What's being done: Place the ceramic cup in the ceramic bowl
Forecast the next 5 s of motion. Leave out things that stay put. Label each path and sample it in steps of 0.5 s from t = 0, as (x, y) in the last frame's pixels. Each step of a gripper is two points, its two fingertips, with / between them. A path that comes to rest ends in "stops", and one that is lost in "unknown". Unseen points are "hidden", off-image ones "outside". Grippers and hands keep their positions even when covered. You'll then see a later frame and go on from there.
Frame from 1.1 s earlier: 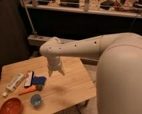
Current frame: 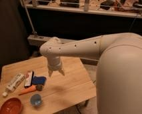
robot's right gripper: (50, 75)/(64, 73) (50, 75)/(64, 73) (50, 75)/(64, 73) (47, 75)/(61, 73) (42, 81)/(57, 77) (40, 85)/(55, 81) (40, 85)/(55, 81) (40, 89)/(55, 84) (40, 93)/(55, 89) (37, 100)/(52, 95) (32, 103)/(46, 97)

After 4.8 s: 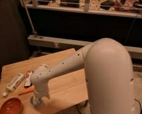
blue ceramic cup: (36, 100) (34, 101) (31, 103) (25, 102) (20, 103) (13, 107) (11, 109) (10, 110) (9, 110) (14, 109) (17, 107)
red-brown ceramic bowl: (11, 108) (11, 108) (11, 108) (11, 108) (11, 108) (11, 108) (11, 108) (11, 108) (11, 108) (11, 108) (15, 106)
robot's right gripper: (33, 102)/(48, 97) (33, 103)/(45, 96) (34, 101)/(37, 99) (29, 100)/(30, 99) (24, 99)/(25, 98) (17, 105)/(18, 104) (15, 108)/(16, 107) (10, 113)/(17, 106) outside/(21, 100) outside/(21, 99) (6, 111)/(24, 95)

